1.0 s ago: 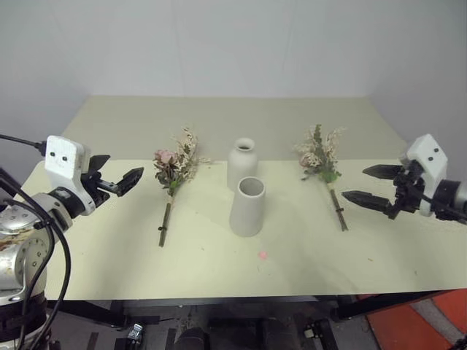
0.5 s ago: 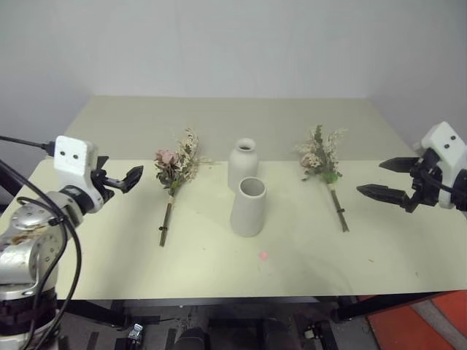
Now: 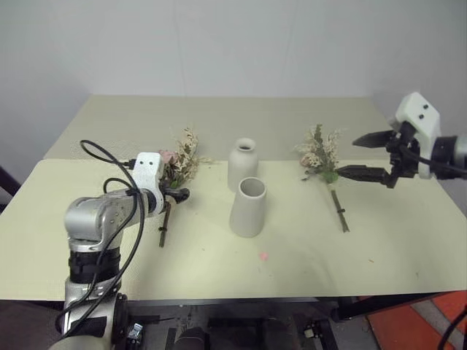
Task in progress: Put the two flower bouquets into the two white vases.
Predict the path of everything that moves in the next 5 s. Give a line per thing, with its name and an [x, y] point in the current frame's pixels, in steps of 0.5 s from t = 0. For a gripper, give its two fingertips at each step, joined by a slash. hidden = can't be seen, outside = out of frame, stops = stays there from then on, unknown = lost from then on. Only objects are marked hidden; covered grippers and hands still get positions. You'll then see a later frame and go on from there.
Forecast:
bouquet with pink roses: [176, 174] [182, 172] [185, 159] [139, 55] [184, 55] [209, 51] [234, 55] [258, 69] [254, 96] [242, 93] [238, 93]
bouquet with cream flowers and greenery: [325, 168] [331, 169] [333, 169] [337, 170] [337, 170] [337, 170] [337, 170] [337, 170] [337, 170] [331, 167] [327, 166]
left gripper: [159, 179]/[188, 191] [168, 182]/[191, 191] [179, 180]/[189, 185] [166, 80]/[171, 79] [209, 79]/[213, 78] [230, 76]/[233, 74] [245, 90]/[250, 89] [259, 109]/[264, 109] [248, 118]/[274, 128] [217, 130]/[236, 150] [205, 143]/[221, 171]
right gripper: [352, 144]/[335, 171] [339, 149]/[324, 178] [351, 151]/[332, 177] [354, 147]/[328, 172] [363, 150]/[335, 174] [364, 153]/[336, 177] [366, 156]/[337, 179] [367, 158]/[338, 181] [367, 159]/[339, 182] [363, 157]/[336, 177] [347, 157]/[328, 181]

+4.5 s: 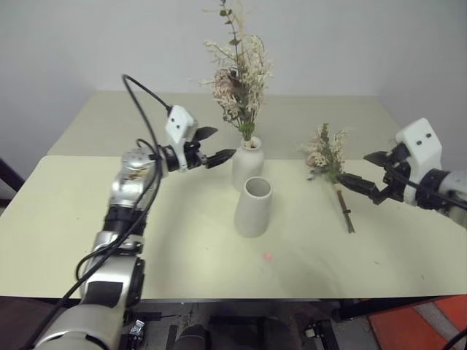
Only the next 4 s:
bouquet with pink roses: [242, 93] [238, 93] [233, 92] stops
bouquet with cream flowers and greenery: [331, 167] [327, 166] [324, 165] [328, 140] [361, 33] [296, 55] [282, 76] [269, 101] [255, 125]
left gripper: [217, 130]/[236, 150] [205, 143]/[221, 171] [192, 155]/[207, 192] [191, 154]/[206, 190] [182, 155]/[197, 190] [174, 161]/[190, 196] [174, 160]/[190, 194] stops
right gripper: [363, 157]/[336, 177] [347, 157]/[328, 181] [330, 156]/[321, 184] [338, 141]/[334, 159] [339, 63]/[333, 66] [277, 96]/[272, 98] [270, 121]/[260, 129] [264, 147]/[247, 162] [257, 173]/[233, 195]

